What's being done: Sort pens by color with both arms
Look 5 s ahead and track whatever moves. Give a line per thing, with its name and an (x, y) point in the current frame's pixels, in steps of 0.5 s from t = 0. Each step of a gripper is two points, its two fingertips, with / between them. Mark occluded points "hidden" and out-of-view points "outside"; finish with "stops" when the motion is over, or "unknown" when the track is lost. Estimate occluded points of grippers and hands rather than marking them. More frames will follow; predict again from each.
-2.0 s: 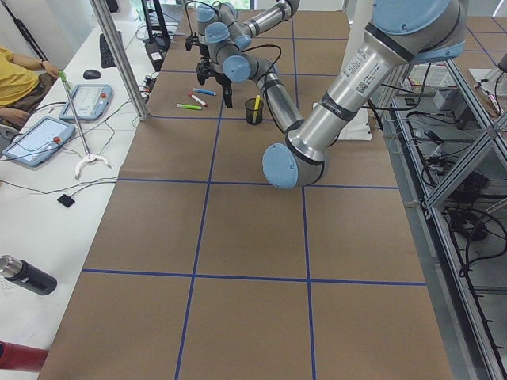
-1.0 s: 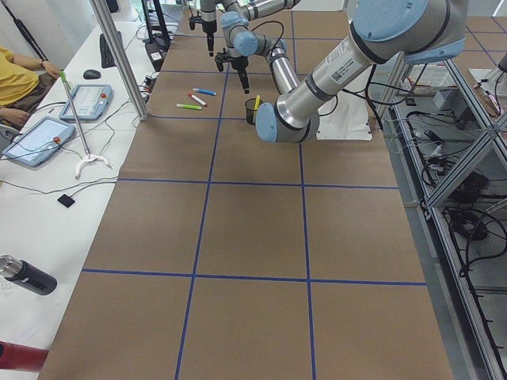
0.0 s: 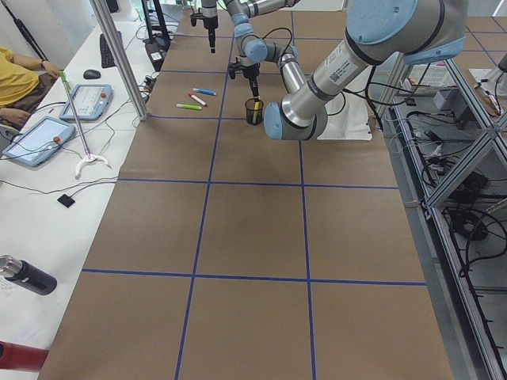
yellow marker pen: (256, 109) (255, 110) (253, 110) (253, 104) (253, 98) (245, 95) (227, 96) (211, 97) (201, 105) (191, 112) (185, 116)
robot's left gripper: (257, 102)/(256, 96) (259, 102)/(258, 97) (259, 101)/(258, 98) (259, 99)/(259, 97) (261, 91)/(260, 89) (260, 83)/(260, 80) (244, 81)/(245, 78) (218, 96)/(218, 93) (198, 109)/(199, 106) (192, 112)/(193, 109) (192, 113)/(197, 101)

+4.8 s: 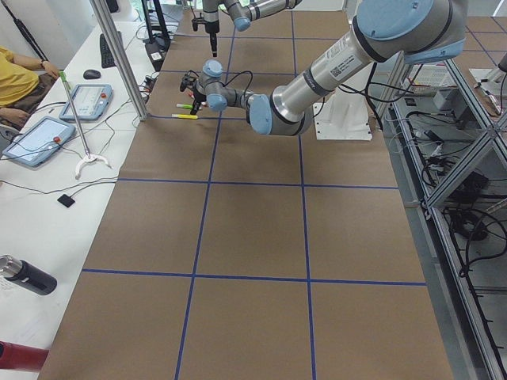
robot's left gripper: (192, 114)/(195, 106) (195, 109)/(200, 96) (202, 118)/(208, 104) (196, 143)/(207, 129) (182, 197)/(198, 180) (188, 256)/(203, 232) (202, 275)/(213, 246) (203, 276)/(212, 245) (197, 273)/(209, 243) (200, 276)/(212, 247) (201, 278)/(213, 249)
robot's right gripper: (216, 57)/(215, 50) (216, 56)/(216, 49) (219, 46)/(218, 38) (229, 25)/(228, 18) (240, 12)/(238, 5) (243, 10)/(242, 3) (241, 9)/(241, 3) (241, 9)/(241, 3) (241, 9)/(241, 3) (239, 9)/(239, 3) (239, 4)/outside

